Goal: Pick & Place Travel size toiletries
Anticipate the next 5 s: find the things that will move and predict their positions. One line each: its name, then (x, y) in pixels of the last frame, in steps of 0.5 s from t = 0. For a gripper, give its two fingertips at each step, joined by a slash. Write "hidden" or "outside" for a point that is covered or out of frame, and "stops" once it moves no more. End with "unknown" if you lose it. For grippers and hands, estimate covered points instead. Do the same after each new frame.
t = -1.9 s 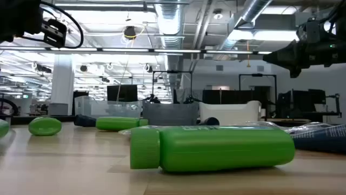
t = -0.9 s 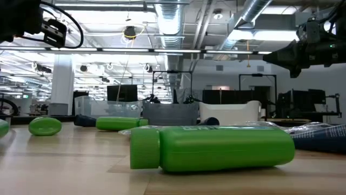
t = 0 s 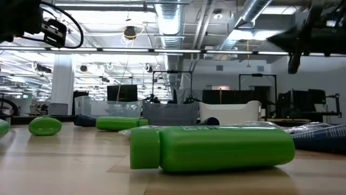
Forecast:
small clear plastic packet: (307, 129) (307, 129) (307, 129) (307, 129) (305, 127) (294, 110) (249, 72) (228, 79) hidden hidden hidden
robot's right gripper: (266, 33)/(266, 33) outside/(276, 5) (293, 58)/(302, 61) (300, 116)/(312, 116) (303, 130)/(310, 132) (307, 127)/(307, 127) (233, 51)/(233, 51) (231, 83)/(231, 83) (230, 91)/(236, 91) (254, 52)/(264, 58) (330, 74)/(342, 79)

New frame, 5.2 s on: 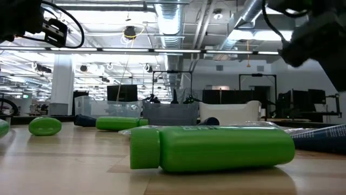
clear packet with dark contents: (316, 135) (317, 134) (320, 130) (301, 119) (236, 72) (233, 88) (230, 105) (231, 109) stops
long clear plastic packet: (258, 128) (258, 128) (258, 128) (250, 128) (231, 127) stops
dark blue tube: (208, 123) (208, 123) (208, 123) (207, 123) (202, 123) stops
robot's right gripper: (342, 94)/outside outside outside (332, 96)/(332, 96) (235, 47)/(235, 48) (234, 77)/(234, 77) (225, 86)/(230, 87) (235, 51)/(241, 58) (249, 69)/(243, 73) (261, 114)/(253, 115) (261, 129)/(253, 128)

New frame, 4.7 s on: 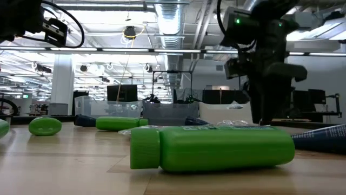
long clear plastic packet: (231, 127) (231, 127) (230, 125) (212, 108) (192, 64) (225, 95) hidden hidden hidden hidden hidden
robot's right gripper: (261, 123)/(254, 122) (259, 129)/(253, 129) (255, 129)/(254, 129) (238, 87)/(238, 87) (214, 57)/(214, 57) (235, 82)/(235, 82) (232, 88)/(236, 88) (206, 39)/(214, 48) (193, 52)/(203, 66) (183, 97)/(198, 109) (178, 106)/(195, 116)

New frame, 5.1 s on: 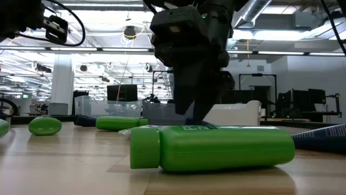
flat clear plastic packet: (150, 132) (154, 129) (165, 105) (185, 88) (215, 89) (224, 95) (228, 103) (229, 106) stops
robot's right gripper: (175, 105)/(192, 116) (176, 137)/(192, 142) (193, 136)/(194, 136) (200, 62)/(200, 62) (228, 80)/(228, 80) (230, 96)/(233, 96) (230, 28)/(237, 33) outside (281, 3)/(281, 4) (274, 44)/(274, 44) (272, 48)/(272, 48)

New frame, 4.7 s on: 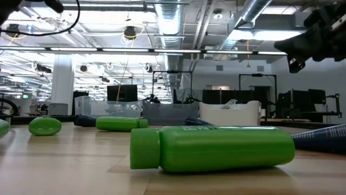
green travel bottle: (122, 124) (122, 124) (122, 124) (119, 124) (116, 124) (115, 119) (125, 93) (132, 37) (123, 64) (114, 91) (107, 114)
robot's left gripper: outside outside (149, 37)/(152, 27) (146, 112)/(142, 109) (146, 130)/(142, 130) (144, 130)/(142, 131) (157, 90)/(158, 89) (141, 27)/(144, 25) (119, 68)/(123, 67) (119, 103)/(122, 102) (116, 106)/(122, 105)

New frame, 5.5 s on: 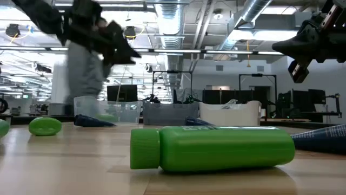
robot's left gripper: (137, 63)/(143, 57) (106, 68)/(110, 54) (44, 92)/(64, 84) (50, 108)/(68, 106) (78, 64)/(88, 59) (125, 16)/(129, 11) (75, 70)/(80, 70) (34, 95)/(51, 99) (36, 89)/(56, 94) (38, 103)/(60, 107) (52, 117)/(75, 118)

